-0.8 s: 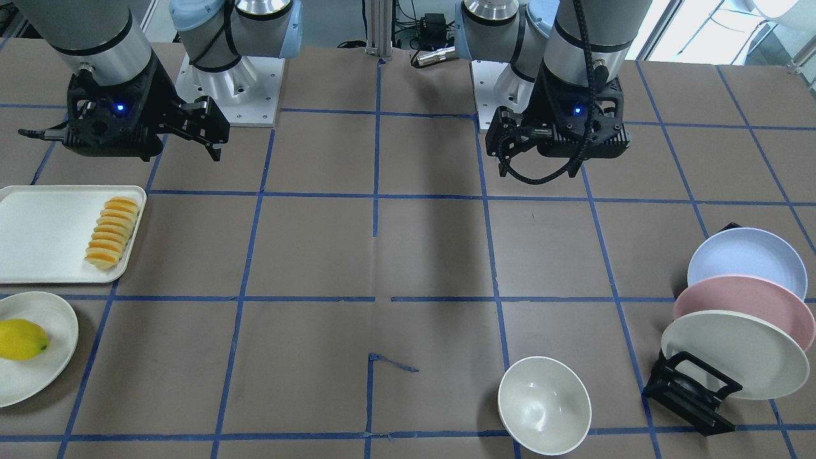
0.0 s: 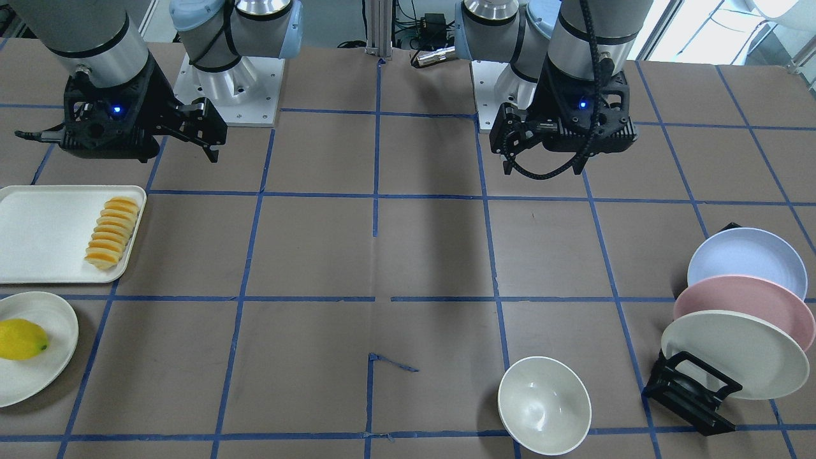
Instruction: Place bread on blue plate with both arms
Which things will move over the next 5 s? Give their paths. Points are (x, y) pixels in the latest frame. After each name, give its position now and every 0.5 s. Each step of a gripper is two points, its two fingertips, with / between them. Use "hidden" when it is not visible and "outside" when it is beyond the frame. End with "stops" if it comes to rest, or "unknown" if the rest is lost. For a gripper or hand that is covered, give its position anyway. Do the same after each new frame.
ridged yellow bread: (112, 232) (112, 232) (112, 232) (112, 232) (112, 232) (112, 232) (112, 232) (108, 232) (84, 228) (103, 226) (127, 224)
blue plate: (747, 270) (747, 270) (747, 270) (747, 270) (747, 270) (747, 270) (746, 269) (742, 259) (731, 228) (623, 222) (512, 220)
robot's left gripper: (572, 170)/(509, 170) (641, 166)/(579, 175) (787, 144)/(727, 175) outside outside/(805, 236) (806, 220)/(778, 254) (784, 232)/(765, 253) (777, 238)/(777, 238) (775, 205)/(775, 205) (695, 173)/(695, 173) (563, 211)/(563, 211)
robot's right gripper: (214, 158)/(150, 158) (182, 177)/(120, 174) (111, 206)/(53, 204) (105, 225)/(54, 224) (110, 230)/(63, 229) (119, 233)/(75, 233) (122, 235)/(82, 234) (115, 236)/(94, 236) (85, 233)/(77, 232) (63, 225)/(57, 225) (124, 229)/(118, 228)

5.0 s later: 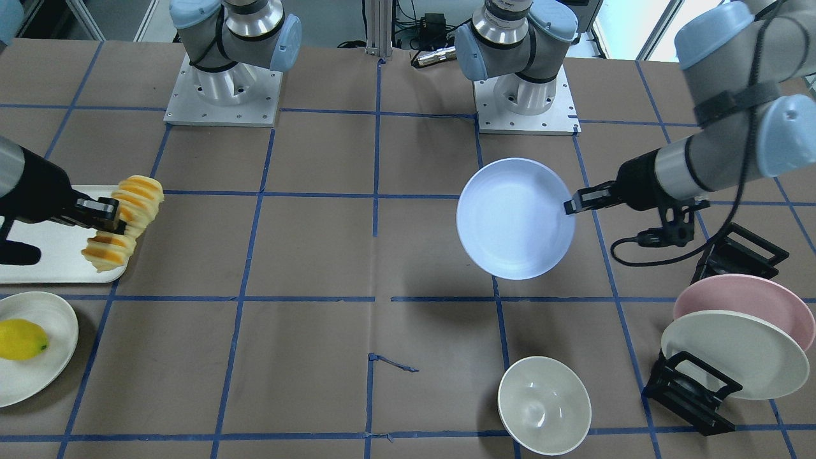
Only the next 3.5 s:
ridged yellow bread: (124, 223) (241, 245) (300, 259) (345, 271) (370, 280) (369, 285) stops
blue plate: (515, 218) (410, 277) (388, 289) (379, 295) stops
robot's left gripper: (566, 209)/(566, 209) (465, 272)/(465, 272) (426, 287)/(426, 287) (428, 293)/(425, 292) (490, 302)/(447, 296) (557, 224)/(501, 221) (578, 157)/(518, 155) (578, 152)/(519, 150)
robot's right gripper: (121, 228)/(115, 228) (236, 249)/(230, 249) (307, 261)/(302, 260) (345, 277)/(340, 277) (374, 290)/(369, 290) (393, 283)/(358, 285) (372, 268)/(324, 269) (271, 227)/(214, 222)

